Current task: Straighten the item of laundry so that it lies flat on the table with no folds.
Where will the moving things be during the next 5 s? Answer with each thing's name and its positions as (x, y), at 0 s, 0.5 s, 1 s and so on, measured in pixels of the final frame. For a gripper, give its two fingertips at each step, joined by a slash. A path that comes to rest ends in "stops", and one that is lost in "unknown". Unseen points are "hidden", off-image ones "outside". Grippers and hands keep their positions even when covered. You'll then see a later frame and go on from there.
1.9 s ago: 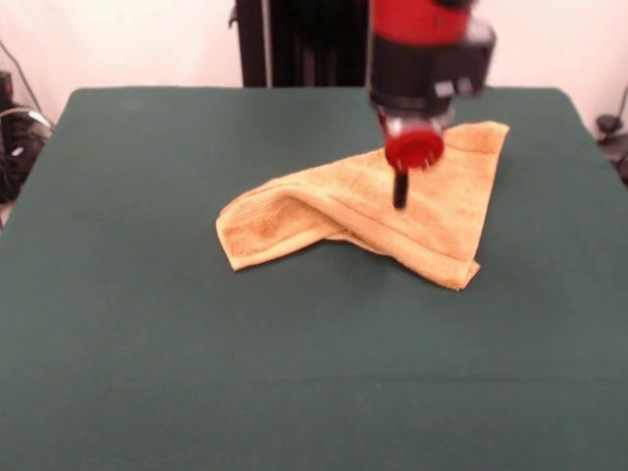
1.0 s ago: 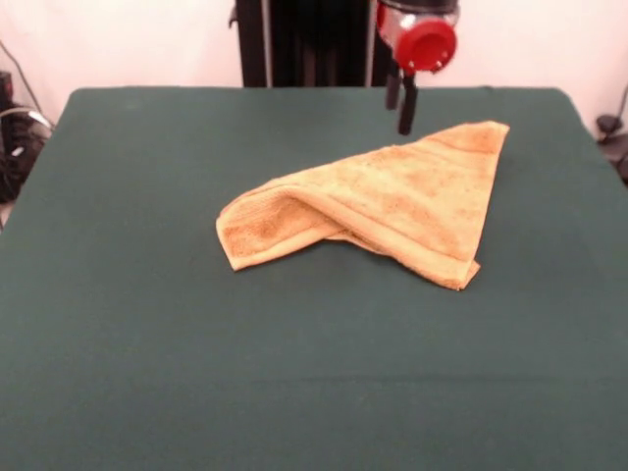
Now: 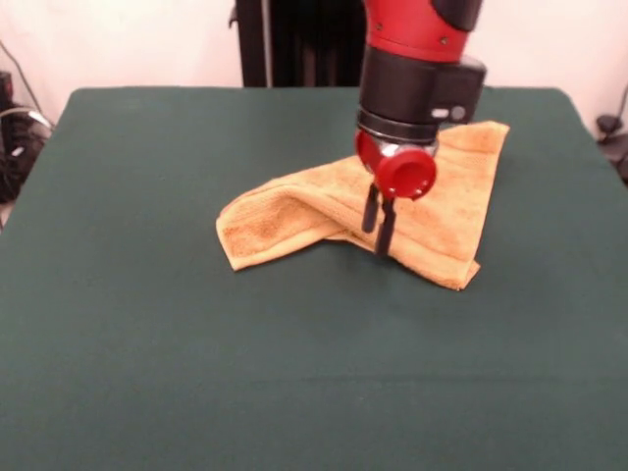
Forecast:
gripper: (372, 254)/(363, 235) (444, 226)/(433, 205) (423, 219)/(414, 198) (351, 263)/(347, 242) (449, 304)/(437, 280) (477, 318)/(462, 292) (478, 323)/(463, 297) (481, 323)/(465, 297) (501, 287)/(484, 261) (519, 257)/(501, 232) (490, 257)/(476, 232)

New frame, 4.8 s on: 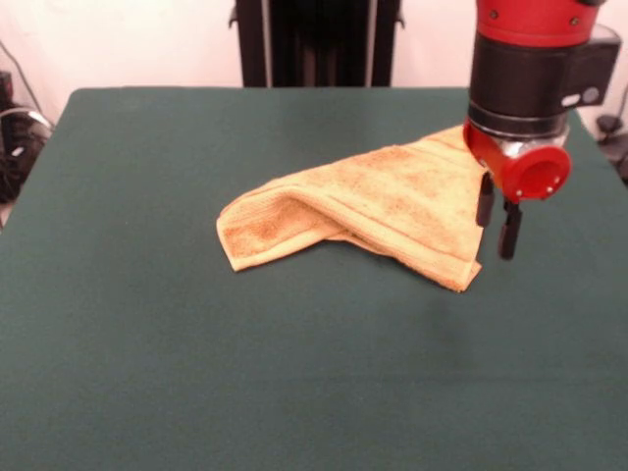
gripper: (501, 257)/(485, 232) (482, 254)/(469, 229) (482, 264)/(469, 238) (466, 304)/(454, 279) (467, 309)/(453, 285) (453, 297)/(453, 297) (451, 274)/(451, 274) (459, 218)/(459, 218) (463, 206)/(463, 206) (472, 221)/(472, 221) (497, 189)/(497, 189)

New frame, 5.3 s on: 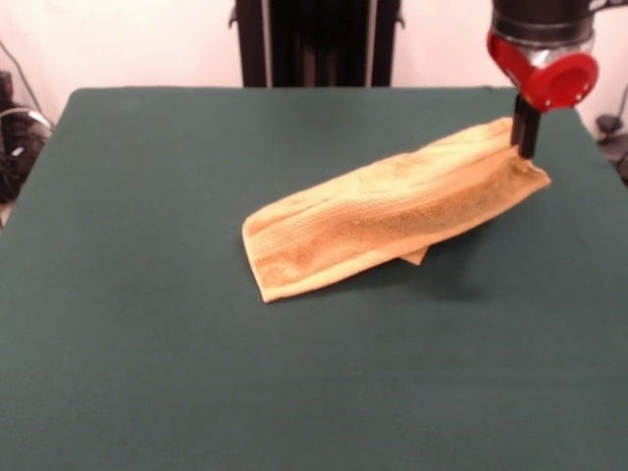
orange towel: (391, 210) (398, 225) (405, 242) (410, 262) (409, 273) (414, 281) (433, 300) (448, 320) (453, 332) (456, 340) (463, 352)
gripper: (519, 155)/(519, 155) (523, 153)/(523, 153) (519, 171)/(519, 171) (524, 224)/(524, 224) (527, 261)/(527, 261) (532, 276)/(532, 276) (574, 259)/(574, 259) (593, 268)/(593, 268) (596, 302)/(596, 302) (613, 326)/(613, 326) outside/(609, 325)

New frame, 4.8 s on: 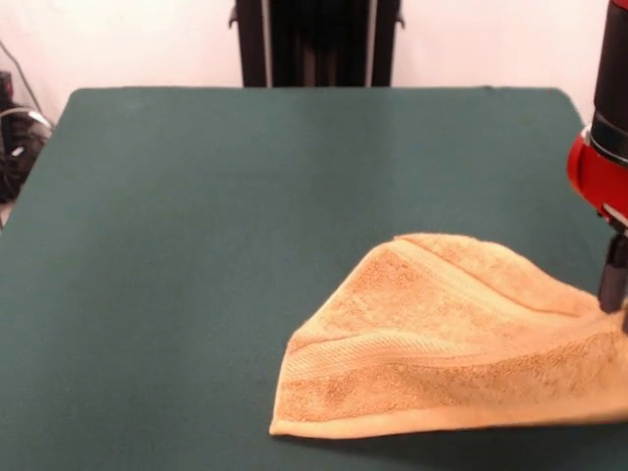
orange towel: (458, 344) (469, 363) stops
gripper: (623, 329)/(623, 329) outside/(596, 322) outside/(604, 327) (533, 289)/(510, 256) (416, 302)/(405, 274) (403, 318)/(394, 290) (403, 284)/(398, 258) (403, 261)/(400, 235) (401, 283)/(399, 259) (401, 323)/(400, 302) (424, 328)/(419, 306)

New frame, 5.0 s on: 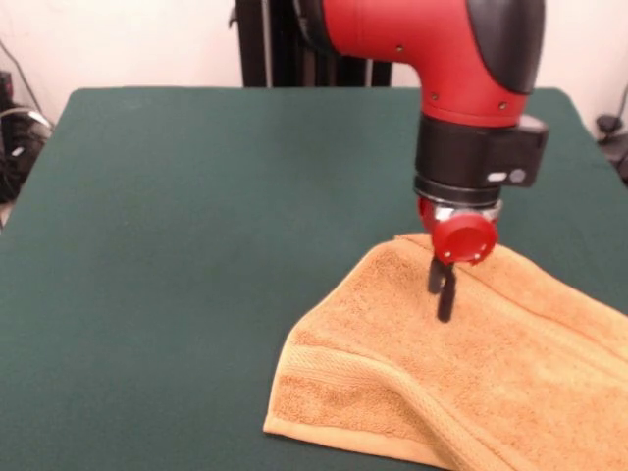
gripper: (429, 326)/(424, 304) (457, 280)/(450, 258) (437, 241)/(432, 221) (426, 238)/(423, 218) (430, 253)/(429, 232) (427, 258)/(428, 238) (424, 250)/(424, 250) (423, 249)/(423, 249) stops

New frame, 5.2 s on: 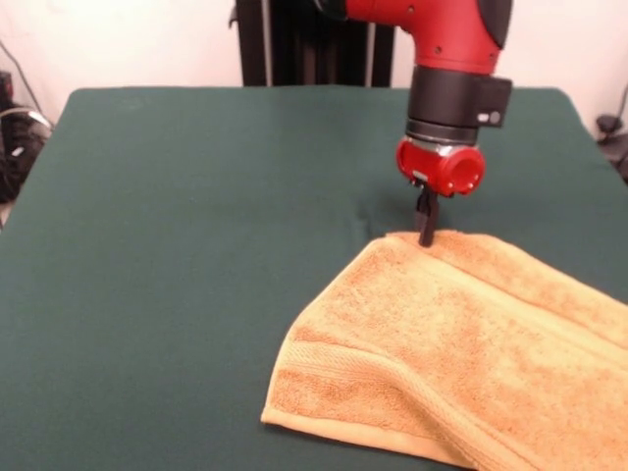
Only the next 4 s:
gripper: (421, 245)/(421, 245) (421, 244)/(421, 244) (422, 243)/(422, 243) (439, 242)/(416, 242) (434, 243)/(411, 242) (410, 244)/(410, 244) stops

